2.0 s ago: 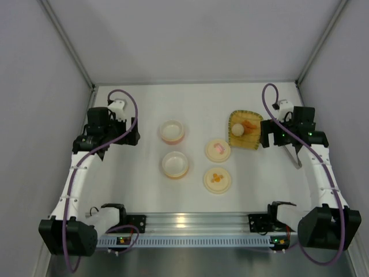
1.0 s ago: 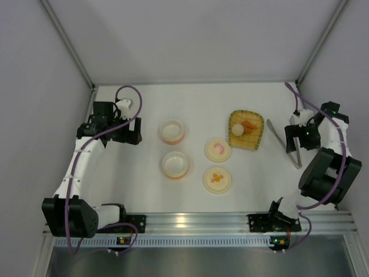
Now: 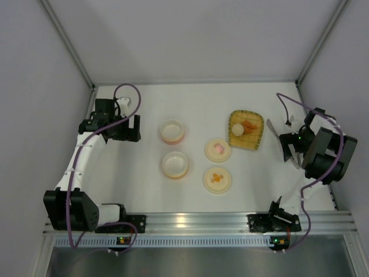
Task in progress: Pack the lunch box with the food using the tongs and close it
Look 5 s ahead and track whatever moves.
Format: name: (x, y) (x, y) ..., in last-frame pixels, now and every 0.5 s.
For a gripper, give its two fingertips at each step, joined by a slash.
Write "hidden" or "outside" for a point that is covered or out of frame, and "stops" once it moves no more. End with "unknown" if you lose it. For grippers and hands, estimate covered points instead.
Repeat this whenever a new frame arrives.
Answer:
metal tongs: (289, 143) (289, 143) (289, 143) (288, 143) (285, 145) (285, 145) (285, 145) (284, 145) (284, 145) (286, 141) (297, 136)
robot's left gripper: (121, 135)/(140, 137) (119, 130)/(139, 132) (119, 128)/(139, 130) stops
robot's right gripper: (285, 161)/(303, 158) (281, 153)/(299, 150) (279, 150)/(297, 147) (280, 149)/(293, 146) (287, 148)/(300, 146) (287, 149)/(305, 148) (282, 160)/(300, 158) (274, 155)/(293, 153) (275, 150)/(290, 149) (279, 147)/(289, 146) (294, 141)/(302, 141)

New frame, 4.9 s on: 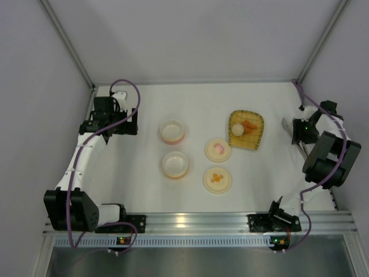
metal tongs: (298, 137) (296, 131) (297, 114) (277, 126) (264, 136) (261, 135) (259, 133) (257, 132) (257, 132) (257, 132) (257, 127)
round cream bun: (238, 130) (238, 130) (238, 130) (238, 130) (238, 130) (238, 130) (238, 130) (238, 130) (237, 129) (237, 129) (236, 121)
robot's right gripper: (293, 144)/(301, 144) (294, 137)/(301, 137) (294, 120)/(301, 119) (272, 133)/(277, 130) (262, 143)/(267, 137) (259, 140)/(264, 132) (258, 140)/(263, 131) (257, 138)/(262, 130) (257, 141)/(261, 133) (260, 139)/(262, 136) (260, 132)/(262, 129)

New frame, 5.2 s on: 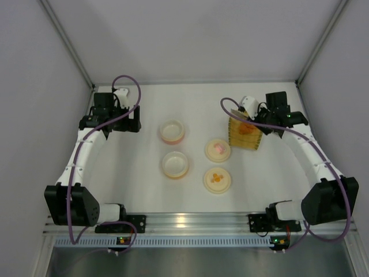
metal tongs: (257, 124) (246, 122) (222, 121) (211, 124) (201, 127) (193, 129) (193, 131) (193, 131) (194, 127) (195, 121) (195, 125)
round cream bun: (235, 116) (221, 113) (196, 114) (186, 119) (177, 125) (171, 129) (170, 130) (170, 130) (171, 130) stops
robot's left gripper: (121, 124)/(140, 126) (122, 124)/(141, 126) (119, 123)/(138, 123) (119, 124)/(138, 124) (119, 124)/(138, 124) (119, 124)/(138, 124) (119, 125)/(138, 125) (119, 126)/(138, 126) (119, 126)/(138, 126) (122, 125)/(140, 128) (145, 124)/(154, 146)
robot's right gripper: (260, 127)/(261, 125) (249, 123)/(251, 121) (222, 126)/(224, 124) (198, 135)/(199, 133) (194, 132)/(195, 131) (194, 135)/(196, 133) (193, 138)/(195, 136) (194, 138)/(197, 134) (194, 129)/(198, 125) (196, 124)/(199, 120) (196, 133)/(199, 127)

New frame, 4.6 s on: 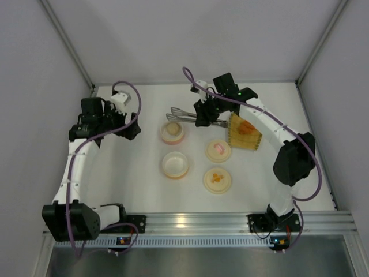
metal tongs: (195, 119) (195, 127) (196, 135) (195, 138) (194, 139) (194, 139) (194, 140) (198, 137) (224, 121) (249, 125) (262, 131)
robot's left gripper: (124, 121)/(141, 130) (158, 128)/(163, 151) (178, 129)/(180, 152) (181, 128)/(182, 146) (182, 131)/(183, 142) (182, 133)/(182, 142) (182, 134)/(183, 145) (177, 122)/(181, 145) (147, 108)/(164, 130) (142, 124)/(160, 137) (147, 128)/(164, 141)
robot's right gripper: (196, 125)/(200, 120) (196, 137)/(199, 132) (191, 142)/(193, 137) (189, 147)/(191, 142) (189, 148)/(191, 143) (189, 148)/(190, 144) (189, 148)/(190, 146) (192, 146)/(193, 144) (225, 127)/(230, 124) (252, 129)/(260, 124) (264, 140)/(269, 135)

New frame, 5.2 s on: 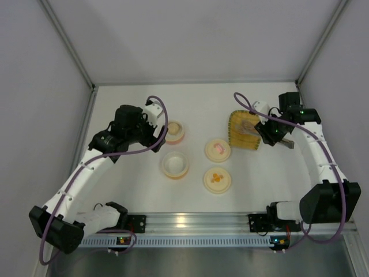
metal tongs: (264, 134) (263, 132) (265, 132) (265, 134) (266, 134) (265, 128) (246, 128) (226, 134) (214, 145) (201, 156) (196, 159)
orange fried drumstick: (246, 130) (246, 130) (246, 130) (246, 130) (245, 131) (246, 127) (225, 128) (203, 136) (191, 148) (180, 161) (175, 167)
robot's left gripper: (148, 128)/(165, 141) (148, 128)/(165, 140) (150, 126)/(166, 139) (150, 126)/(166, 139) (150, 126)/(166, 138) (149, 125)/(166, 138) (135, 122)/(154, 128) (123, 123)/(141, 123) stops
robot's right gripper: (265, 142)/(270, 136) (265, 139)/(270, 133) (268, 140)/(273, 134) (268, 142)/(272, 136) (268, 141)/(271, 137) (268, 131)/(272, 128) (256, 129)/(259, 125) (215, 150)/(217, 145) (200, 163)/(202, 159) (200, 163)/(202, 159) (199, 166)/(200, 162)

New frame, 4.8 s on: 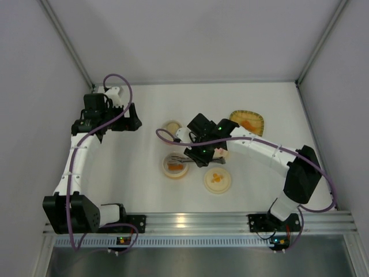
metal tongs: (196, 160) (196, 158) (207, 147) (238, 124) (257, 126) (266, 127) (266, 127) (266, 127) (265, 127) (228, 143) (207, 155)
orange fried food piece: (248, 125) (248, 125) (248, 125) hidden (248, 125) (248, 125) (248, 125) (248, 125) (247, 124) (203, 140) (183, 154)
robot's left gripper: (123, 123)/(141, 123) (122, 122)/(141, 123) (124, 122)/(142, 124) (126, 122)/(144, 124) (126, 122)/(144, 125) (126, 123)/(144, 125) (127, 123)/(144, 125) (127, 123)/(144, 125) (127, 123)/(144, 125) (128, 126)/(145, 127) (128, 128)/(145, 129)
robot's right gripper: (199, 165)/(200, 161) (198, 167)/(201, 161) (201, 155)/(204, 149) (248, 129)/(253, 124) (269, 133)/(274, 128) (269, 136)/(273, 131) (268, 135)/(273, 130) (269, 135)/(274, 129) (268, 134)/(271, 130) (227, 148)/(229, 144) (207, 166)/(209, 161)

